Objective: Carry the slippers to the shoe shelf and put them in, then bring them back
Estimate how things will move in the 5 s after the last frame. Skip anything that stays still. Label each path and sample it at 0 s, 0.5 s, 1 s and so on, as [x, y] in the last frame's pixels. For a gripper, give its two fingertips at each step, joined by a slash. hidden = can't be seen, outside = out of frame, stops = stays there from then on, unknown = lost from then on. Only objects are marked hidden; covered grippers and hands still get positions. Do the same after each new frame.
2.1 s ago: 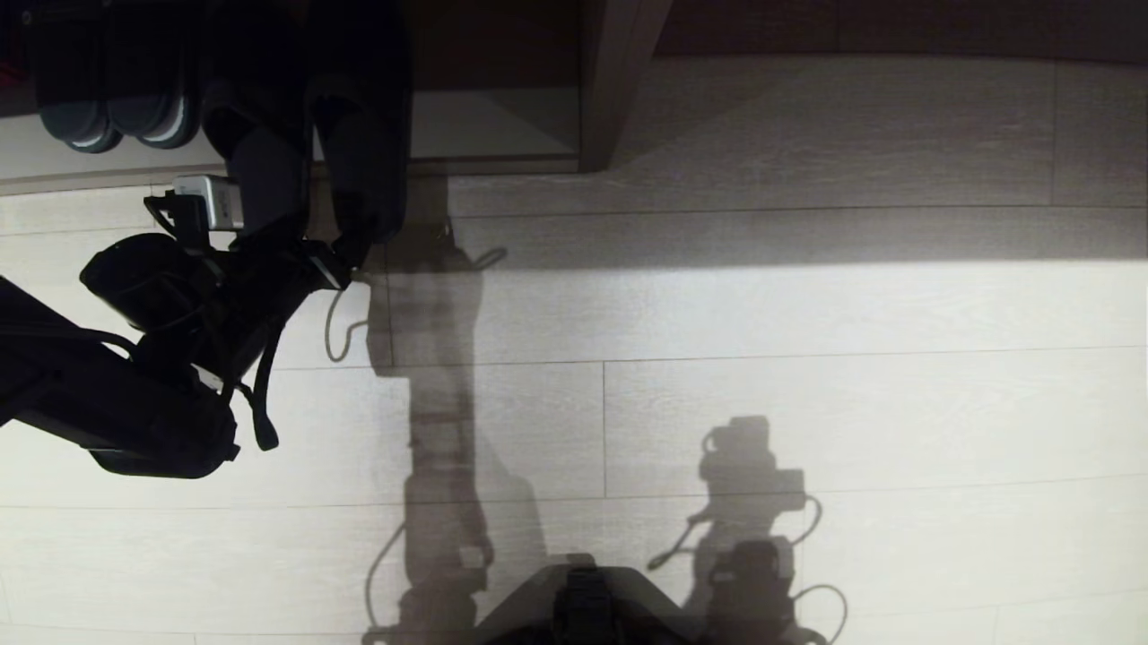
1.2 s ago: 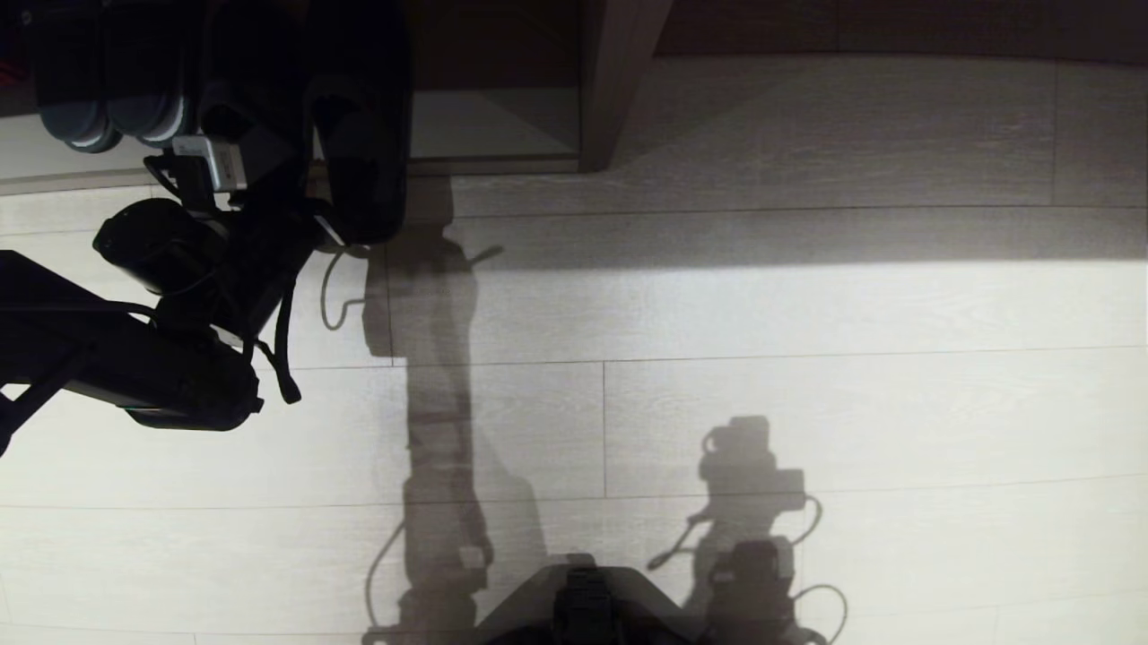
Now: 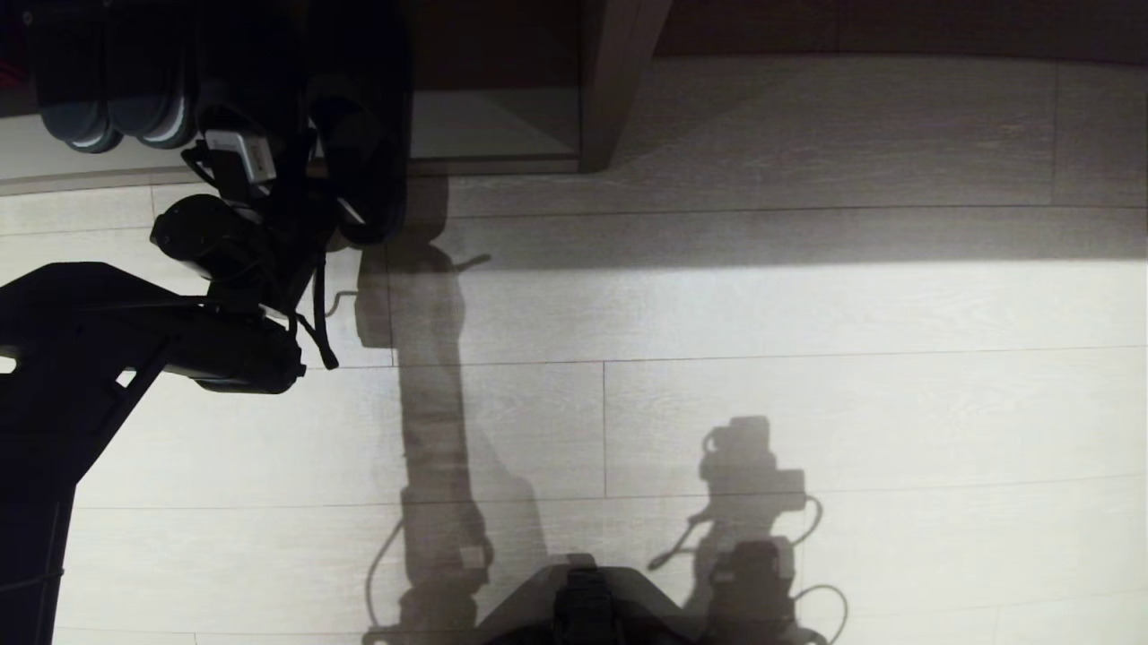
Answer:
robot's left gripper: [309, 134]/[383, 143] [312, 128]/[386, 138] [323, 126]/[365, 131] [309, 97]/[312, 98] [292, 93]/[295, 94] [282, 106]/[318, 109] [259, 96]/[319, 100] [254, 98]/[323, 105] [248, 87]/[321, 94] stops

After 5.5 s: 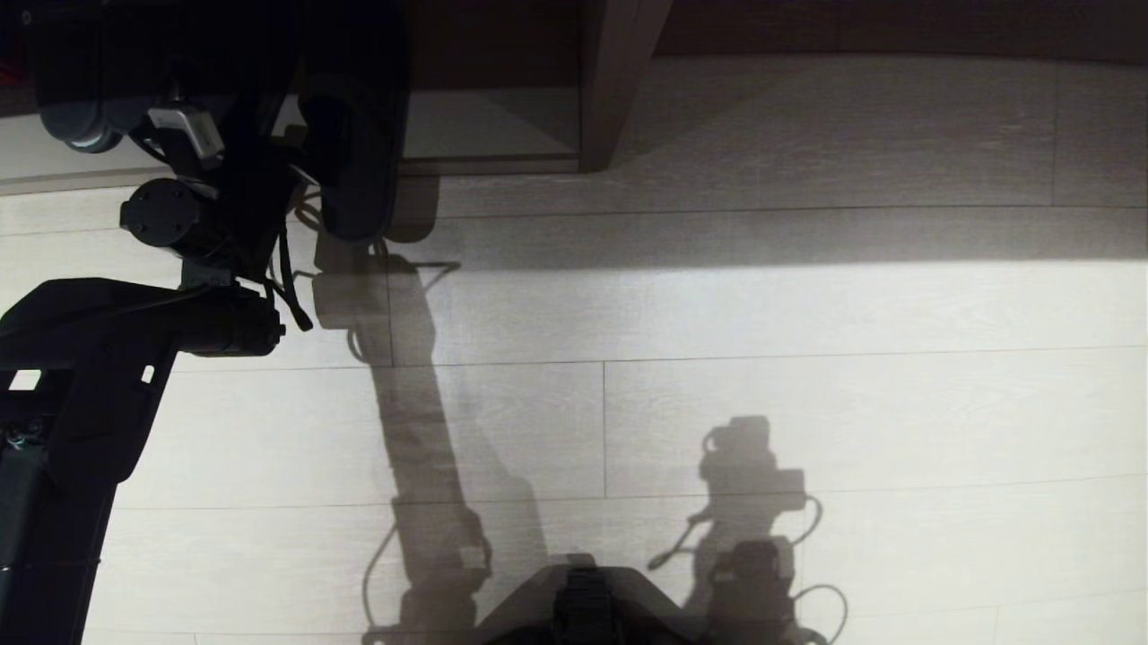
dark slipper: [239, 104] [239, 104] [239, 100] [231, 94] [223, 88] [215, 82] [206, 75] [201, 70] [212, 70] [215, 70] [221, 77]
dark slipper: [355, 108] [355, 108] [346, 108] [325, 95] [303, 83] [283, 71] [270, 64] [257, 53] [242, 39] [255, 47] [289, 75]
robot's left gripper: [256, 92]/[332, 102] [257, 93]/[332, 102] [278, 95]/[311, 99] [287, 94]/[290, 94] [246, 56]/[249, 56] [222, 21]/[225, 21] [210, 7]/[213, 7] outside outside outside [245, 54]/[247, 54]

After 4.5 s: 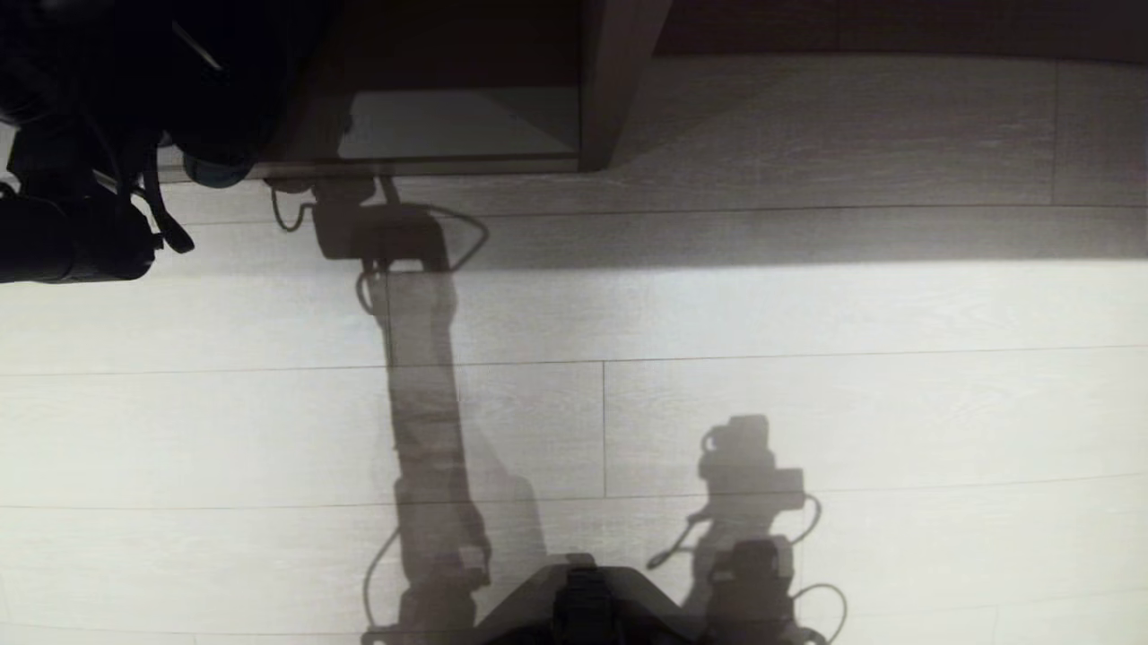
dark slipper: [256, 48] [291, 77] [300, 85] [290, 77] [281, 51] [304, 58] [330, 70] stops
robot's left gripper: outside [247, 58]/[249, 57] [256, 73]/[260, 72] [228, 58]/[270, 52] [184, 8]/outside [169, 4]/outside [190, 29]/[264, 14] outside [164, 33]/[249, 44] [159, 33]/[247, 51] [194, 65]/[273, 78]

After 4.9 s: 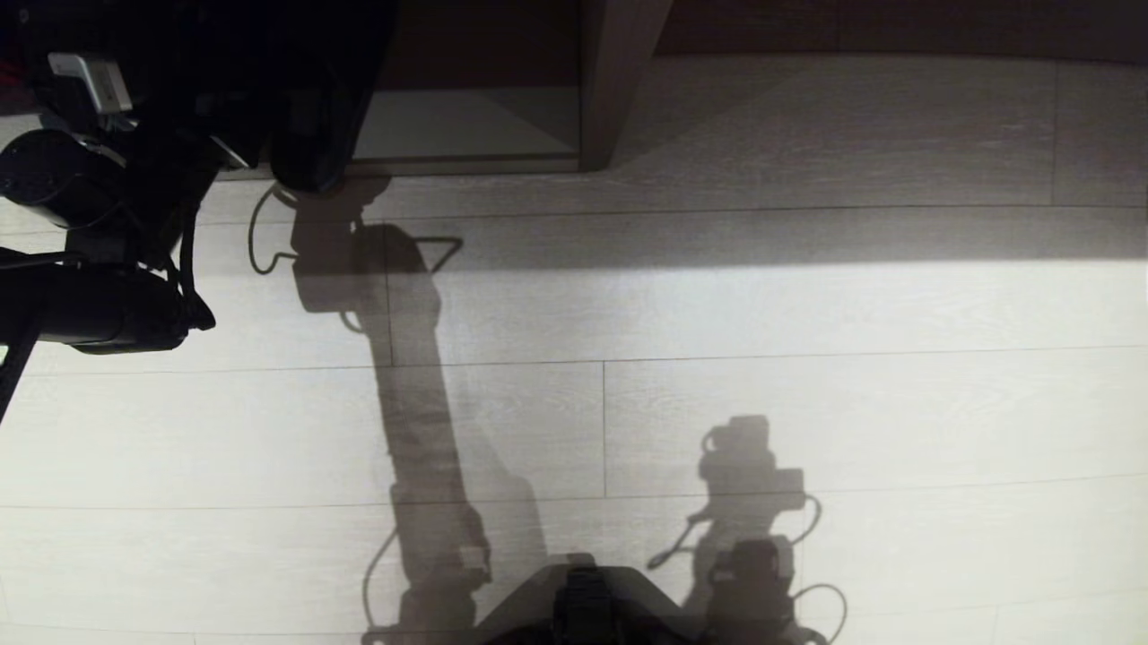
dark slipper: [222, 63] [223, 63] [226, 63] [228, 64] [228, 64] [228, 64] [226, 70] [226, 129] [225, 129] [211, 125] [184, 120]
dark slipper: [330, 70] [330, 70] [330, 70] [330, 70] [330, 69] [330, 68] [330, 76] [330, 136] [329, 136] [294, 128] [251, 120]
robot's left gripper: [192, 64]/[271, 77] [207, 65]/[287, 80] [224, 72]/[303, 94] [252, 102]/[325, 121] [250, 96]/[323, 114] [246, 91]/[318, 108] [237, 79]/[310, 96] [230, 73]/[305, 91] [227, 75]/[298, 90] [250, 79]/[266, 82] [246, 76]/[249, 76]

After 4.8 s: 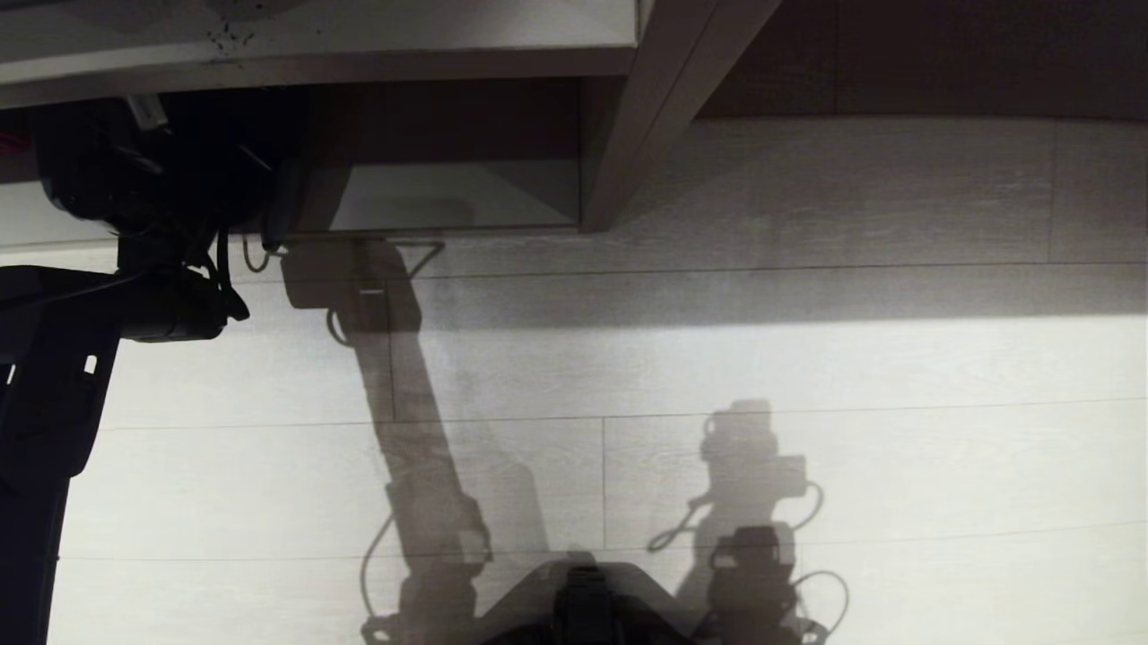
dark slipper: [201, 122] [159, 118] [117, 115] [95, 117] [76, 120] [72, 133] [93, 172] [87, 214] [68, 248] [63, 287] [54, 301]
dark slipper: [266, 122] [229, 117] [192, 112] [177, 115] [165, 119] [172, 135] [191, 186] [153, 249] [117, 298] [117, 344] [108, 366]
robot's left gripper: [251, 78]/[254, 78] [228, 58]/[231, 59] [178, 8]/[181, 8] [174, 11]/[177, 10] [160, 9]/[163, 8] [174, 58]/[178, 58] [159, 104]/[163, 106] [104, 166]/[108, 168] [88, 223]/[93, 225] [80, 290]/[85, 292] [51, 318]/[56, 320]

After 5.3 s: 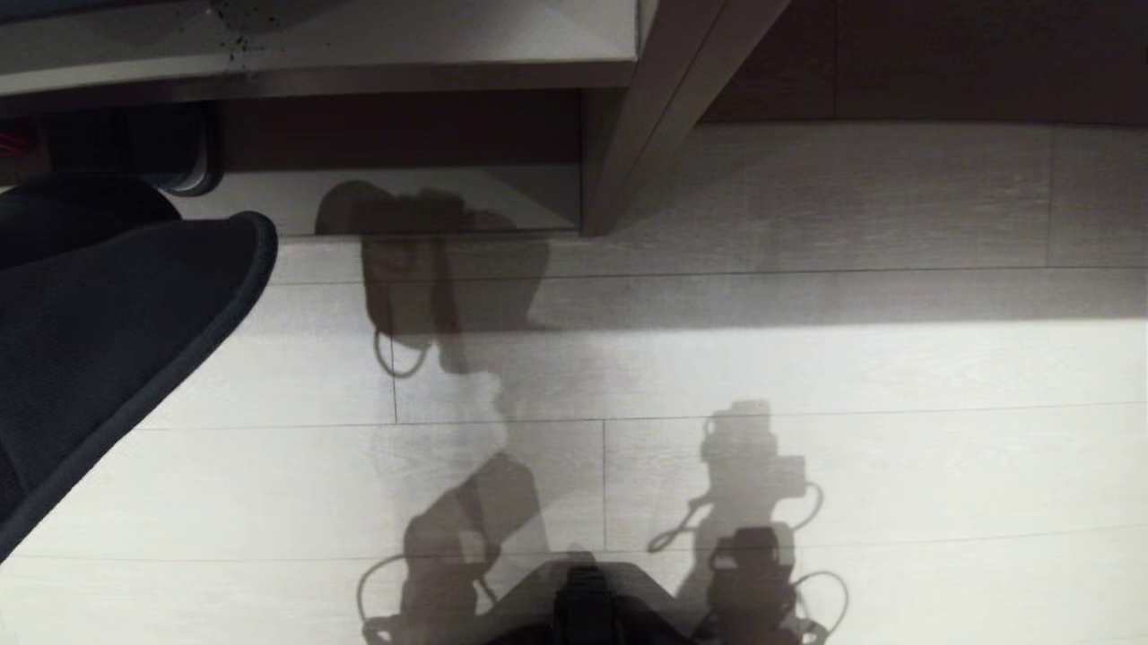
dark slipper: [39, 296] [19, 304] [7, 423] [16, 507] [46, 581] [50, 595] stops
dark slipper: [93, 358] [44, 361] [21, 469] [61, 576] [170, 613] [186, 621] stops

